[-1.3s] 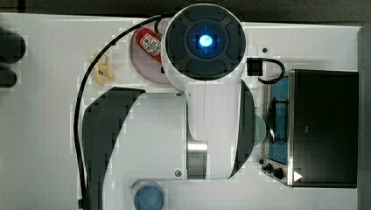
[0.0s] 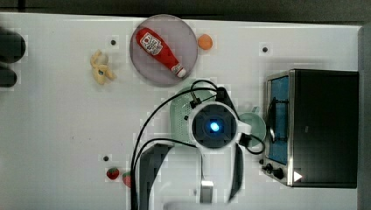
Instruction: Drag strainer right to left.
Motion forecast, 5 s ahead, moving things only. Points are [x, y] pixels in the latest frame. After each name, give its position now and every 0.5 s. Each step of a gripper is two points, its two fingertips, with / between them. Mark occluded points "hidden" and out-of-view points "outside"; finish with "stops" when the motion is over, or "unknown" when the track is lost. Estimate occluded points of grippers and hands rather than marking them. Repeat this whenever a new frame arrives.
green oval strainer: [194, 124] [194, 124] [194, 124] [193, 124] [184, 127] [162, 126] [138, 129] [114, 129] [100, 125] [75, 123] [73, 123]
gripper: [209, 139]/[197, 112] [196, 139]/[191, 115] [191, 139]/[187, 116] [175, 141]/[173, 117] [166, 143]/[165, 120] [144, 143]/[143, 119] [118, 144]/[118, 120] [97, 142]/[97, 118] [81, 135]/[82, 111] [65, 135]/[66, 112] [70, 143]/[70, 119]

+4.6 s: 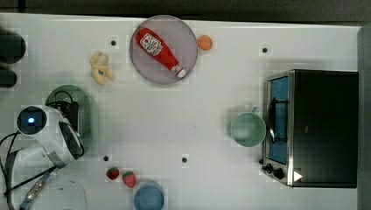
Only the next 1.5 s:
green oval strainer: [67, 122] [75, 124] stops
gripper: [65, 137]/[65, 113] [74, 145]/[74, 121] [87, 128]/[78, 98] [209, 110]/[187, 71]

